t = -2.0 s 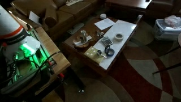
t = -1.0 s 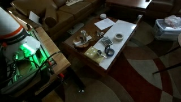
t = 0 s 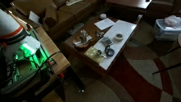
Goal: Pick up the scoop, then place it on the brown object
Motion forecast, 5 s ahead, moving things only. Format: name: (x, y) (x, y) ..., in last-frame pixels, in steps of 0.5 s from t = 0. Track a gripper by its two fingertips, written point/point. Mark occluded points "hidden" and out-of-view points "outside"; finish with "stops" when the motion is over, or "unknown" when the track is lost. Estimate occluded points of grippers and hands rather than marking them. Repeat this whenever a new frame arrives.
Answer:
gripper: outside (84, 16)/(82, 9) (85, 18)/(83, 11) (96, 32)/(95, 25) (96, 42)/(97, 34) (99, 43)/(100, 35) (98, 51)/(99, 44) (98, 51)/(99, 44) (100, 51)/(101, 44) (99, 53)/(99, 47) (100, 52)/(100, 49)

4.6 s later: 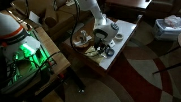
metal scoop: (101, 54) (102, 53) (102, 49) (98, 44) (93, 44) (92, 43) (91, 43) (90, 43) (90, 43) stops
gripper: (100, 53)/(100, 47) (100, 52)/(100, 49) (100, 49)/(100, 49) (92, 41)/(92, 41) (84, 42)/(83, 42) (84, 41)/(84, 41) (83, 40)/(82, 39) (81, 41)/(81, 41) (82, 39)/(82, 39) (83, 41)/(82, 40) (83, 41)/(82, 41)

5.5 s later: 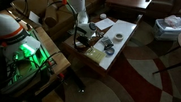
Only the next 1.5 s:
gripper: (83, 41)/(83, 41) (84, 42)/(82, 41) (88, 43)/(83, 39) (94, 44)/(88, 39)

